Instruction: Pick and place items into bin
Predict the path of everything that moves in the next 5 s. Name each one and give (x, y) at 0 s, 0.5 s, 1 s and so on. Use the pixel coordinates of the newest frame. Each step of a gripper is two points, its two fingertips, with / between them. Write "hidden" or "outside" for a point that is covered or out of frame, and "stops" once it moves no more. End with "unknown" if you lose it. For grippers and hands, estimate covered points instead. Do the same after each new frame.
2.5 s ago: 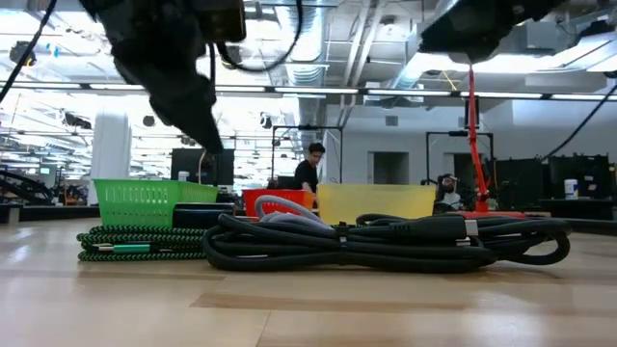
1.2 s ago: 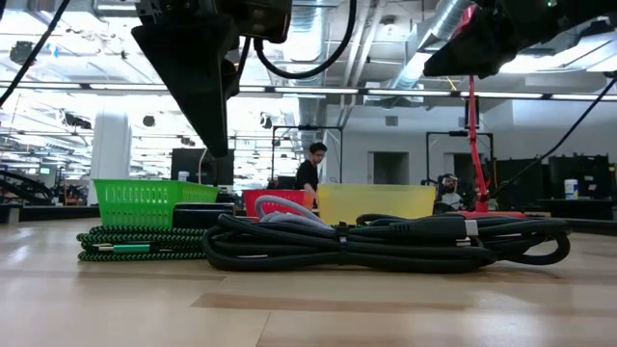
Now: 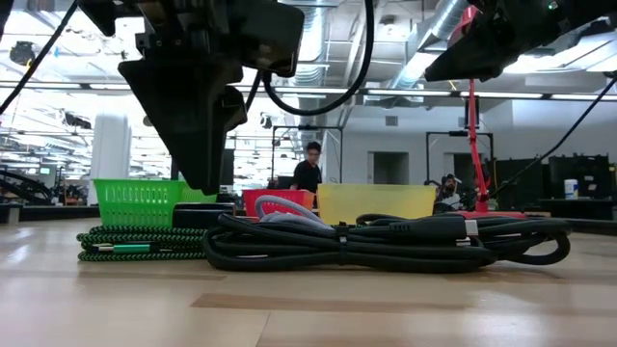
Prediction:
black charger block: (203, 219) (203, 219) (203, 219) (203, 219) (203, 219) (209, 214) (235, 190) (261, 165) (281, 146) hidden hidden
robot's left gripper: (212, 194)/(200, 187) (216, 194)/(205, 188) (212, 205)/(201, 202) (219, 215)/(208, 213) (221, 228)/(208, 226) (222, 227)/(212, 225) (248, 163)/(244, 162) (281, 132)/(283, 138) (281, 146)/(286, 150) (283, 151)/(290, 155) (286, 151)/(292, 154)
robot's right gripper: (427, 72)/(426, 77) (428, 77)/(427, 81) (429, 79)/(428, 83) (430, 81)/(430, 85) (431, 82)/(430, 86) (431, 81)/(430, 86) (430, 81)/(429, 85) (429, 79)/(429, 84) (430, 81)/(430, 85) (431, 82)/(430, 87) (434, 88)/(434, 93)

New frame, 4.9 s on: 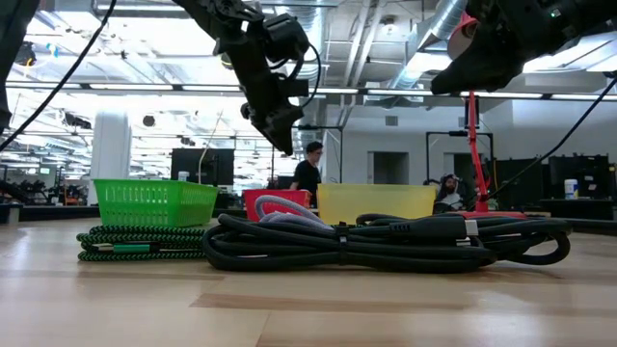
black cable with red strap: (465, 238) (465, 238) (465, 238) (465, 238) (465, 238) (465, 238) (465, 238) (463, 238) (462, 238) (449, 235) (413, 203)
white braided USB cable: (338, 235) (338, 235) (338, 235) (338, 235) (338, 235) (338, 235) (338, 235) (337, 234) (335, 233) (329, 234) (323, 236)
green braided cable: (201, 242) (201, 242) (201, 242) (201, 242) (201, 242) (201, 242) (201, 242) (201, 242) (201, 242) (192, 242) (178, 241)
robot's left gripper: (284, 151)/(290, 155) (323, 135)/(328, 136) (358, 30)/(365, 24) outside (245, 7)/outside (237, 4)/outside (246, 30)/(249, 15) (252, 29)/(256, 12) stops
robot's right gripper: (433, 85)/(432, 91) (447, 85)/(445, 95) (460, 65)/(457, 76) (442, 77)/(441, 87) (426, 98)/(425, 108) (449, 120)/(446, 132) (416, 132)/(415, 141) (444, 151)/(441, 157) (478, 167)/(471, 174) (469, 241)/(460, 240) (445, 235)/(445, 235)

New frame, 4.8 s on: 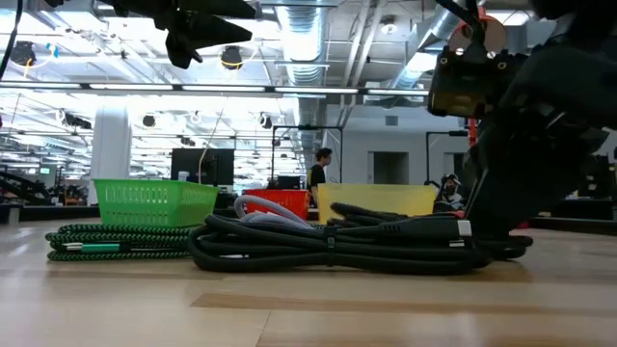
black cable with red strap: (431, 231) (391, 165) (376, 125) hidden hidden hidden hidden hidden hidden hidden hidden
black HDMI cable: (339, 246) (339, 246) (339, 246) (339, 246) (339, 246) (339, 246) (344, 245) (362, 219) (359, 100) (360, 106) hidden
white braided USB cable: (323, 236) (323, 236) (323, 236) (323, 236) (323, 236) (323, 236) (325, 236) (335, 237) stops
robot's left gripper: (252, 33)/(255, 14) (252, 33)/(255, 14) (251, 39)/(253, 21) (245, 55)/(248, 40) (245, 55)/(248, 40) (245, 56)/(248, 39) (244, 59)/(247, 42) stops
robot's right gripper: (459, 249)/(457, 248) (410, 168)/(411, 168) (390, 139)/(392, 139) (379, 149)/(389, 151) (389, 98)/(385, 110) (414, 109)/(403, 120) (397, 261)/(385, 244) (410, 212)/(406, 209) (375, 38)/(376, 38) (369, 110)/(371, 108) (378, 181)/(379, 179)

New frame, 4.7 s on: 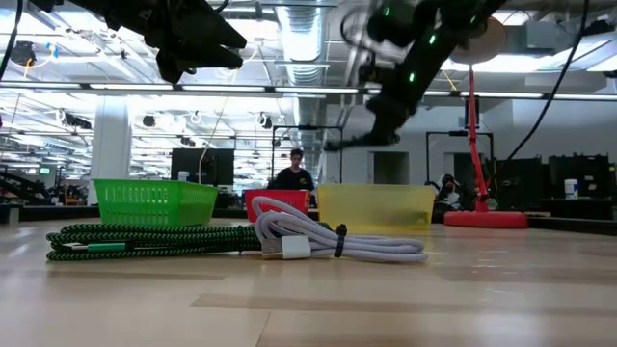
robot's left gripper: (243, 61)/(246, 44) (243, 61)/(246, 45) (243, 61)/(246, 45) (243, 61)/(247, 45) (244, 60)/(247, 43) (244, 59)/(246, 45) (253, 62)/(253, 48) (304, 89)/(300, 78) (311, 140)/(301, 135) (310, 140)/(304, 133) (315, 150)/(310, 143)
robot's right gripper: (372, 142)/(373, 140) (380, 196)/(381, 193) (365, 166)/(369, 161) (412, 109)/(411, 101) outside outside (513, 26)/(491, 52) (505, 72)/(484, 94) stops

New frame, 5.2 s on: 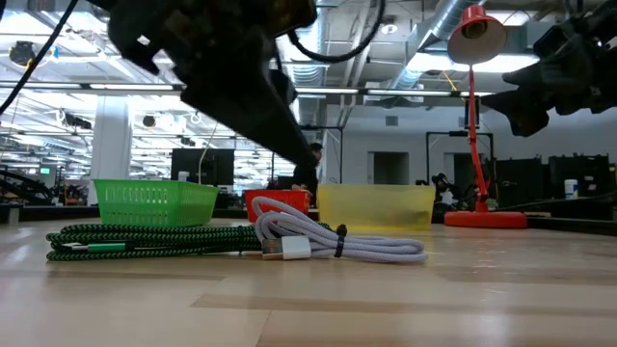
white braided USB cable: (335, 237) (335, 237) (335, 237) (335, 237) (341, 233) (372, 202) (398, 141) (384, 122) (364, 134) hidden hidden
robot's left gripper: (317, 163)/(309, 158) (309, 196)/(293, 197) (296, 205)/(280, 207) (292, 208)/(273, 208) (302, 242)/(284, 249) (341, 195)/(340, 196) (377, 125)/(377, 125) (371, 120)/(372, 121) (352, 130)/(356, 132) (350, 152)/(356, 154) (288, 167)/(288, 169)
robot's right gripper: (503, 81)/(482, 102) (499, 101)/(480, 120) stops

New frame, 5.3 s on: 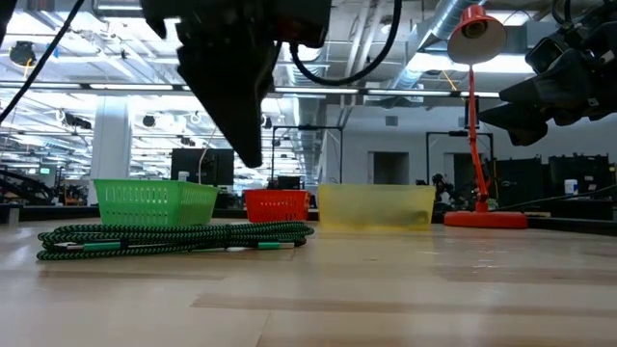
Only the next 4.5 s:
green braided cable: (174, 240) (195, 232) (215, 224) (246, 205) (318, 143) (361, 105) hidden hidden hidden hidden
robot's left gripper: (258, 166)/(256, 166) (212, 222)/(207, 223) (212, 255)/(205, 256) (271, 214)/(271, 214) (359, 101)/(360, 101) (373, 133)/(373, 133) (379, 159)/(384, 159) (365, 79)/(370, 78) outside (295, 33)/(300, 28)

